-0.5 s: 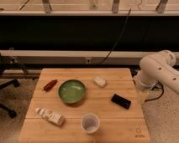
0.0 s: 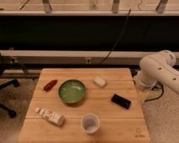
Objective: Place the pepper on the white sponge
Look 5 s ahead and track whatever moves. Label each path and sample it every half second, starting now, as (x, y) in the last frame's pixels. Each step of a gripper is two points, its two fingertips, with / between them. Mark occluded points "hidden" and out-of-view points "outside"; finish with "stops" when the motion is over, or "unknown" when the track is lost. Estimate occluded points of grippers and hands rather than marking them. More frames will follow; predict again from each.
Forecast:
robot's right gripper: (138, 102)/(133, 82) (138, 102)/(133, 82) (138, 102)/(133, 82) (132, 101)/(127, 81) (126, 98)/(119, 79) (120, 96)/(113, 77) (115, 93)/(108, 75) (108, 92)/(100, 74) (102, 90)/(93, 73) (97, 88)/(88, 72) (93, 88)/(82, 71)

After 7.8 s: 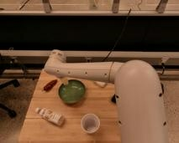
robot's right gripper: (66, 84)/(58, 69) (64, 83)/(58, 68) (63, 82)/(58, 67) (58, 82)/(51, 69) (54, 83)/(45, 71) (54, 86)/(45, 75) (54, 87)/(45, 78) (56, 89)/(47, 80) (56, 90)/(47, 81) (55, 91)/(47, 83) (51, 88)/(49, 85)

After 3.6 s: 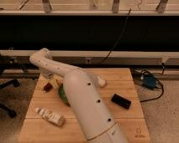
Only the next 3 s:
dark red pepper: (50, 86) (51, 86) (52, 85) (53, 85) (54, 85) (55, 85) (57, 85)
robot's right gripper: (56, 89)/(47, 80) (56, 90)/(47, 81) (54, 90)/(48, 84) (51, 87)/(49, 85) (51, 84)/(51, 83) (54, 85)/(54, 84) (57, 85)/(56, 84)

